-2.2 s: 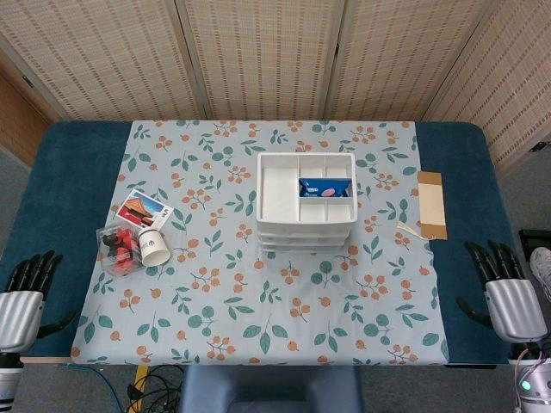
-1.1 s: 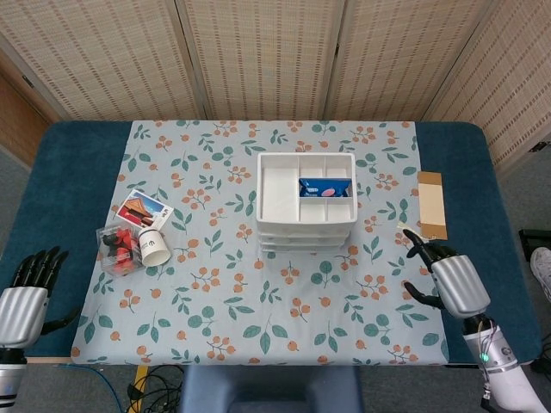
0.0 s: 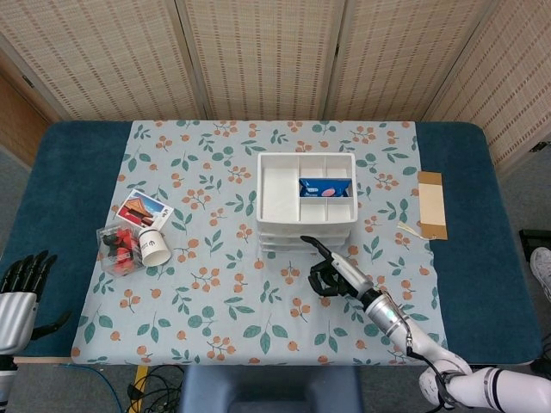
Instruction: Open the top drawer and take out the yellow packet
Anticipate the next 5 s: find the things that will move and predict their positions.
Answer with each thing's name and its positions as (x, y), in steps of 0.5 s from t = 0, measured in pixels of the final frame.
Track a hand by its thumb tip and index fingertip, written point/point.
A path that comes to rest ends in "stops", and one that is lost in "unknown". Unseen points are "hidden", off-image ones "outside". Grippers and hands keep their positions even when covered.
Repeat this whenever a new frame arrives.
clear plastic top drawer: (305, 206) (305, 206) (305, 206) (304, 209) (305, 216) (305, 220) (305, 220) (305, 220) (304, 223) (304, 229) (304, 237)
right robot hand: (312, 276)/(300, 237) (304, 268)/(294, 233) (300, 266)/(288, 233) (300, 268)/(289, 236) (302, 276)/(289, 244) (310, 291)/(295, 256) (325, 284)/(310, 245) (333, 274)/(319, 235) (332, 273)/(316, 241) (333, 281)/(315, 255) (335, 289)/(316, 264)

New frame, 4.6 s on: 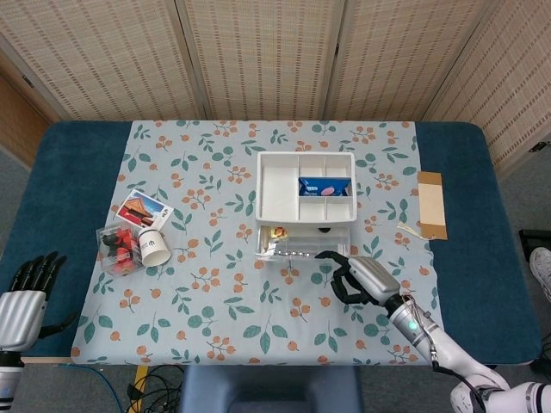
clear plastic top drawer: (304, 231) (304, 239) (304, 247) stops
yellow packet: (278, 228) (277, 235) (277, 243) stops
left robot hand: (79, 311)/(66, 256) (79, 311)/(67, 256) (79, 311)/(67, 256) (79, 311)/(68, 256) (77, 311)/(65, 256) (72, 312)/(59, 256) (69, 312)/(56, 256) (68, 313)/(54, 257) (66, 313)/(53, 257) stops
right robot hand: (333, 282)/(315, 256) (335, 290)/(316, 266) (337, 300)/(317, 275) (340, 302)/(320, 267) (331, 295)/(308, 253) (308, 273)/(285, 245) (291, 264)/(268, 239) (284, 261)/(262, 240) (282, 259)/(263, 238) (280, 256)/(264, 236) (276, 253)/(264, 236)

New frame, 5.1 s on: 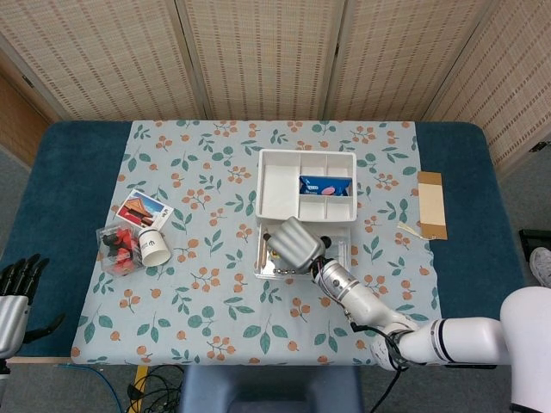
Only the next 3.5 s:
yellow packet: (276, 247) hidden (356, 249) (368, 259) (368, 274) (343, 288) stops
left robot hand: (64, 313)/(49, 259) (64, 313)/(48, 259) (69, 312)/(54, 257) (76, 311)/(62, 256) (79, 312)/(66, 257) (77, 314)/(64, 259) (85, 311)/(73, 256) (95, 308)/(84, 252)
right robot hand: (275, 252)/(264, 237) (275, 250)/(264, 237) (334, 252)/(325, 235) (369, 263)/(362, 247) (371, 278)/(366, 262) (364, 283)/(360, 265) (419, 281)/(411, 255) (472, 286)/(471, 248)

